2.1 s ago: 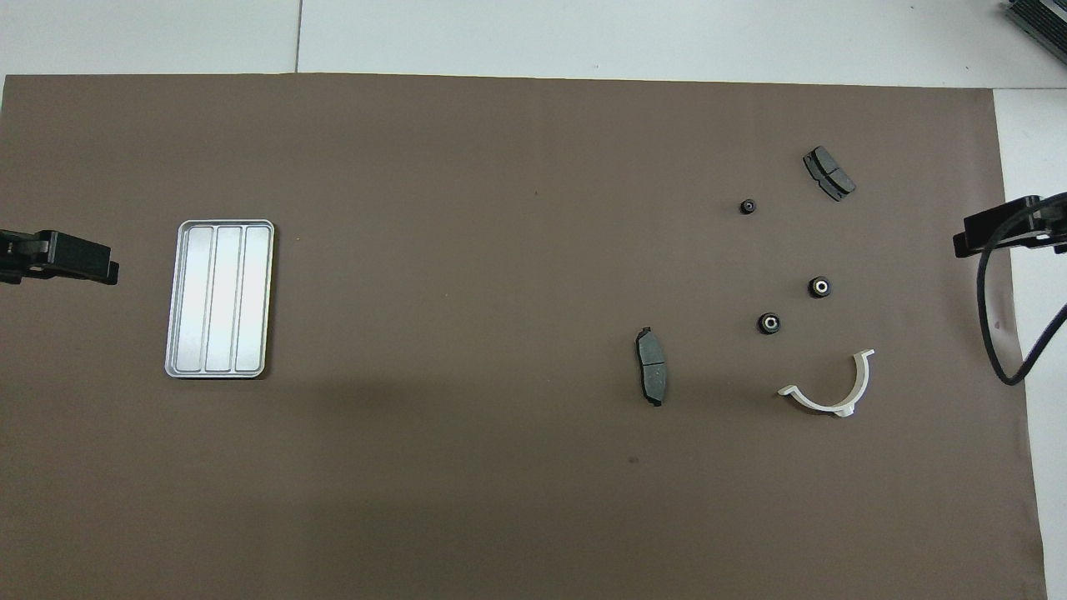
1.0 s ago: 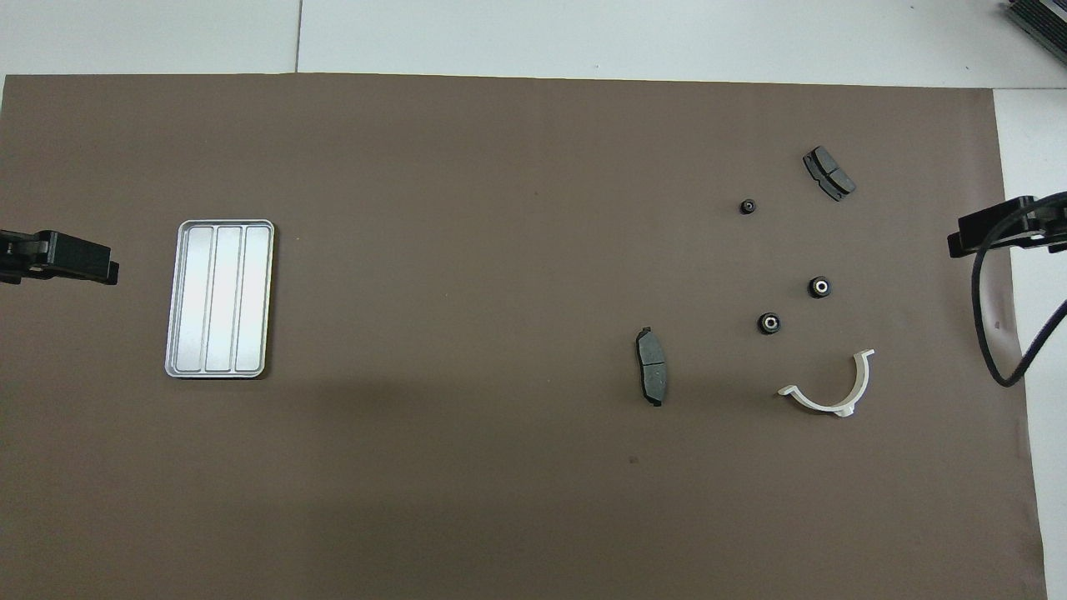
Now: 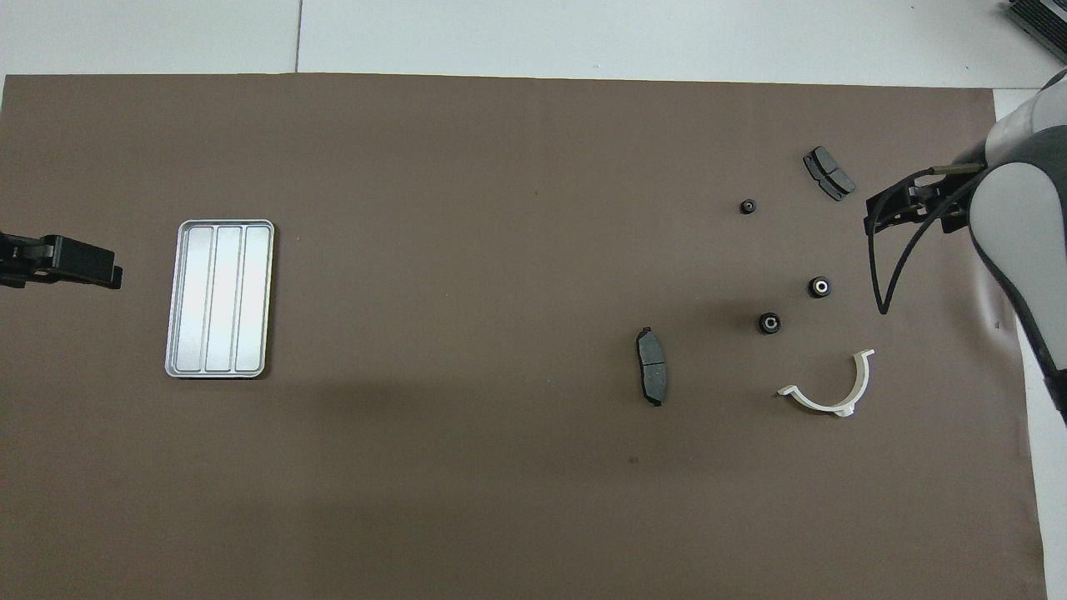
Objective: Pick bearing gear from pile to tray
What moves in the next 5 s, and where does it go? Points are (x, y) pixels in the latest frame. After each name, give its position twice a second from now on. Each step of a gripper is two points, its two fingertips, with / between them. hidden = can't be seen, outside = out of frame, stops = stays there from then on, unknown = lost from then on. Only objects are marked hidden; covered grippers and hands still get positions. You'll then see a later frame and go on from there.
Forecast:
black bearing gear: (819, 287) (819, 287) (819, 287) hidden hidden hidden hidden hidden (832, 267) hidden hidden
robot's right gripper: (945, 223)/(872, 226) (885, 238)/(822, 239) (855, 263)/(800, 263) (841, 270)/(789, 272) (844, 273)/(797, 274) (840, 278)/(798, 279) (830, 280)/(804, 280) (827, 280)/(806, 280) (848, 237)/(825, 238) (748, 218)/(724, 220) (645, 237)/(620, 238)

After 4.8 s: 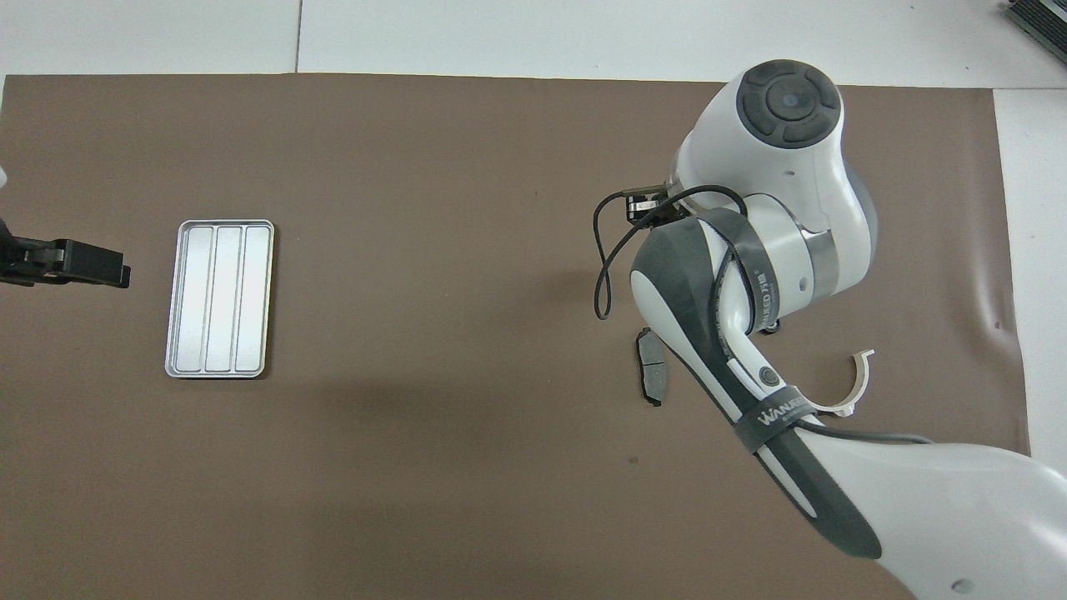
robot's left gripper: (117, 275)/(27, 274) (117, 269)/(26, 269) (124, 265)/(34, 263) (133, 261)/(44, 259) (134, 257)/(45, 254) (149, 255)/(61, 251) (153, 257)/(66, 253) (180, 246)/(95, 241) (291, 242)/(213, 238) (371, 255)/(299, 251) (445, 281)/(379, 281)
robot's right gripper: (681, 224)/(656, 225) (583, 264)/(558, 266) (515, 289)/(491, 290) (490, 302)/(467, 303) (480, 305)/(458, 307) (492, 318)/(470, 319) (498, 324)/(477, 325) (506, 316)/(467, 318) (542, 273)/(503, 272) (641, 223)/(600, 221) (723, 193)/(683, 191)

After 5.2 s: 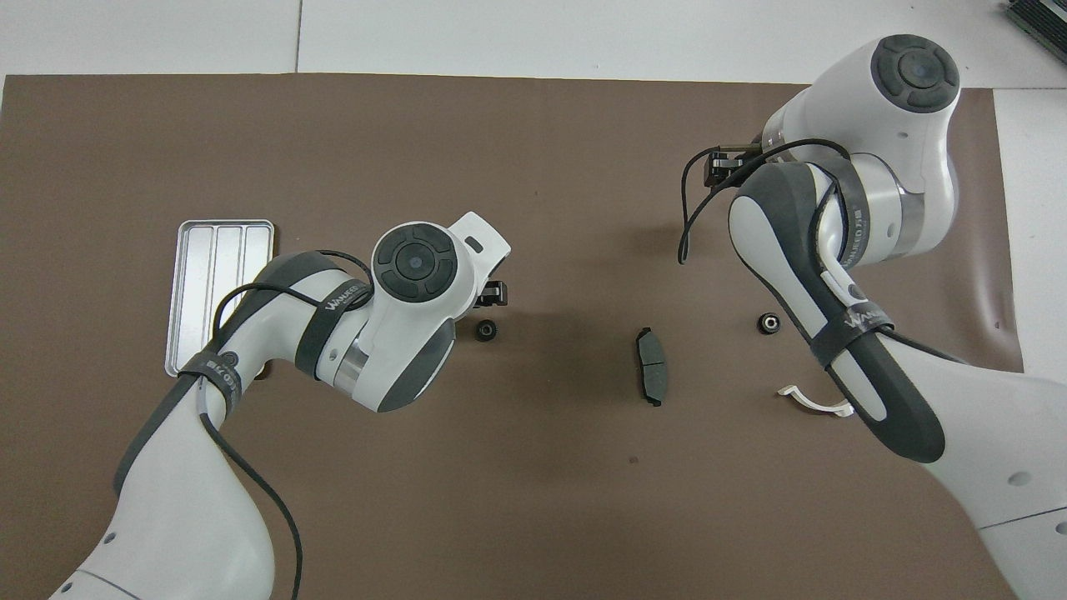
black bearing gear: (485, 330) hidden hidden hidden (302, 280) (266, 282) (213, 291) (201, 317) (209, 330) stops
robot's left gripper: (483, 295)/(422, 297) (513, 311)/(460, 314) (509, 322)/(467, 327) (474, 326)/(452, 329) (352, 278)/(328, 281) (276, 268)/(252, 273) (220, 284)/(197, 289) (212, 314)/(189, 319) (217, 324)/(193, 328) (233, 318)/(172, 329) (232, 276)/(166, 280)
robot's right gripper: (756, 187)/(716, 185) (769, 197)/(731, 199) (781, 203)/(747, 207) (773, 200)/(739, 205) (768, 201)/(737, 206) (764, 201)/(736, 205) (758, 201)/(742, 203) (757, 201)/(743, 203) (717, 202)/(703, 205) (630, 208)/(614, 209) (542, 245)/(526, 247)

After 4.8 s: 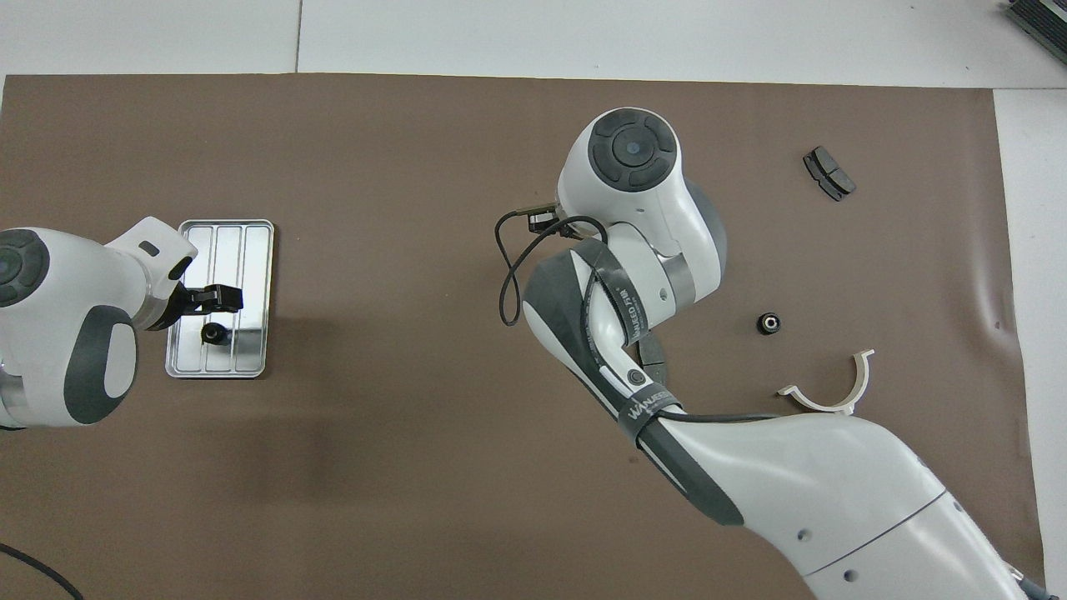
robot's left gripper: (229, 301)/(165, 310) (233, 243)/(162, 244) (182, 225)/(93, 225) (146, 245)/(51, 242) (129, 242)/(34, 236) (133, 250)/(39, 244) (166, 242)/(75, 232) (344, 254)/(269, 242) (436, 266)/(368, 255) (494, 282)/(434, 274) (518, 291)/(465, 282)
robot's right gripper: (579, 228)/(563, 229) (497, 265)/(480, 267) (481, 285)/(465, 288) (497, 286)/(481, 288) (503, 293)/(488, 295) (512, 290)/(478, 294) (583, 227)/(551, 230) (722, 198)/(686, 203) (794, 213)/(751, 218) (774, 249)/(734, 255) (773, 283)/(734, 289)

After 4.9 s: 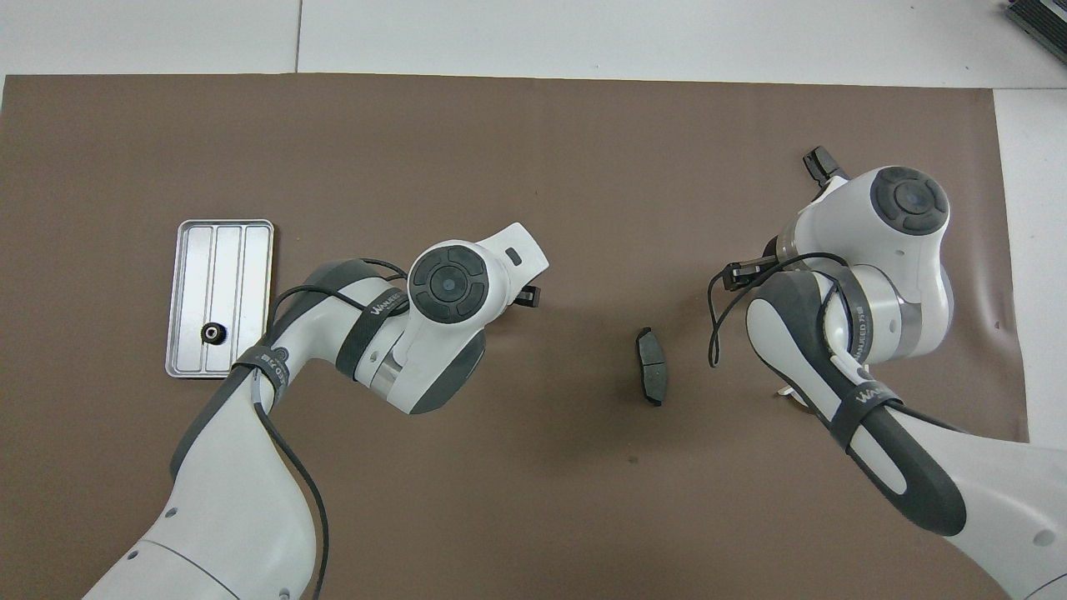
robot's left gripper: (517, 290)/(462, 281) (515, 297)/(473, 290) (516, 308)/(482, 301) (493, 300)/(481, 298) (406, 260)/(393, 260) (278, 239)/(265, 240) (220, 249)/(207, 252) (212, 258)/(189, 263) (229, 250)/(178, 260) (211, 235)/(138, 236) (149, 205)/(57, 202)
robot's right gripper: (773, 277)/(734, 283) (780, 300)/(740, 304) (783, 308)/(746, 312) (790, 317)/(755, 320) (787, 318)/(755, 320) (781, 319)/(760, 321) (776, 308)/(755, 310) (685, 287)/(662, 289) (564, 291)/(539, 292) (482, 304)/(460, 305) (490, 295)/(467, 297)

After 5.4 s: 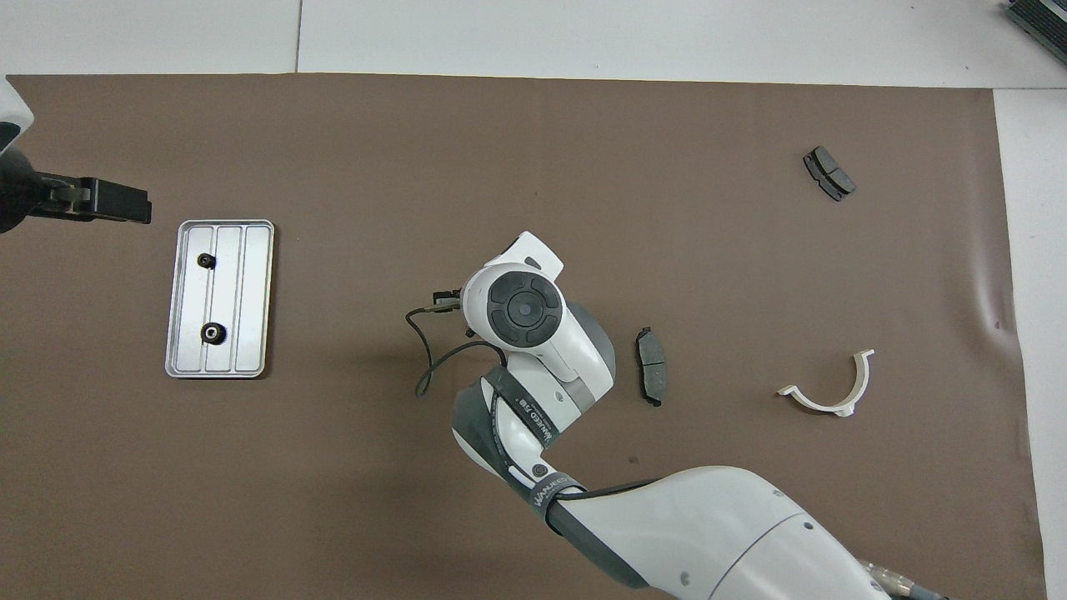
black bearing gear: hidden (477, 300) (477, 300) (477, 300) (477, 300) hidden hidden hidden (287, 248) (255, 262) (227, 273)
robot's left gripper: (139, 210)/(45, 205) (157, 239)/(67, 234) (270, 240)/(186, 235) (418, 245)/(346, 244) (483, 256)/(422, 258) (500, 294)/(449, 295) (488, 296)/(464, 297) (469, 282)/(448, 285) (349, 244)/(328, 251) (238, 247)/(216, 252) (247, 271)/(218, 276)
robot's right gripper: (500, 294)/(462, 296) (600, 238)/(558, 239) (822, 199)/(770, 199) (970, 257)/(905, 254) (975, 292)/(887, 286) (985, 285)/(896, 279) (1001, 283)/(908, 279) (999, 283)/(906, 279) (996, 283)/(903, 279) (992, 281)/(899, 278) (984, 280)/(893, 276)

